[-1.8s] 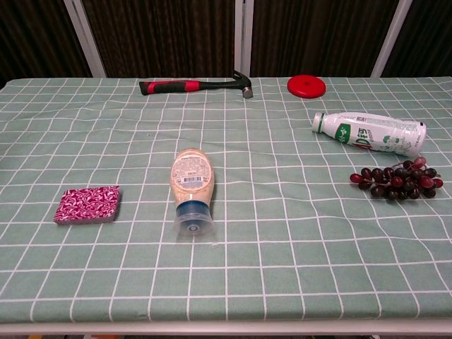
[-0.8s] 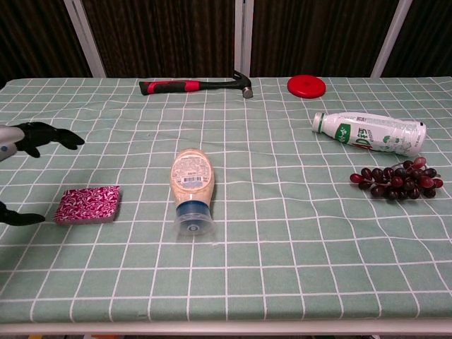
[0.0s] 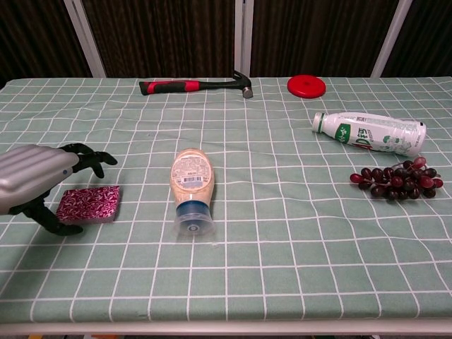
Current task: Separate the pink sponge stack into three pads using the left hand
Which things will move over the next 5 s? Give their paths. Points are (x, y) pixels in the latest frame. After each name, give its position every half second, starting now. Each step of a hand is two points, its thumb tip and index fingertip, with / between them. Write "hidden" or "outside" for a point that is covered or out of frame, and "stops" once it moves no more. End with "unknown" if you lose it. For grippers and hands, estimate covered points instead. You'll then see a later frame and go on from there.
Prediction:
pink patterned sponge pad: (88, 203) (88, 203) (88, 203) (88, 203) (87, 202) (83, 190) (67, 165) (61, 163) (64, 168) stops
left robot hand: (82, 230)/(102, 177) (82, 227)/(96, 181) (86, 225)/(96, 185) (89, 223)/(95, 188) (90, 221)/(92, 188) (86, 209)/(87, 177) (72, 181)/(71, 152) (66, 173)/(70, 133) (78, 196)/(89, 152) (82, 219)/(93, 177) (81, 226)/(91, 183)

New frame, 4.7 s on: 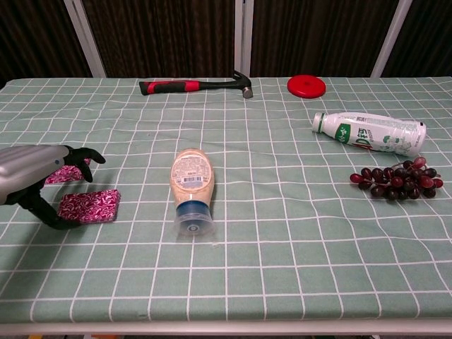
pink patterned sponge pad: (88, 207) (88, 207) (88, 207) (88, 207) (86, 207) (84, 202) (61, 186) (26, 185) (8, 195) (16, 201) (16, 201)
left robot hand: (81, 224)/(90, 182) (82, 227)/(92, 184) (89, 231)/(95, 190) (92, 228)/(92, 192) (91, 226)/(88, 193) (90, 219)/(86, 187) (68, 201)/(63, 170) (30, 201)/(25, 171) (8, 211)/(8, 182) (0, 218)/(9, 171) outside

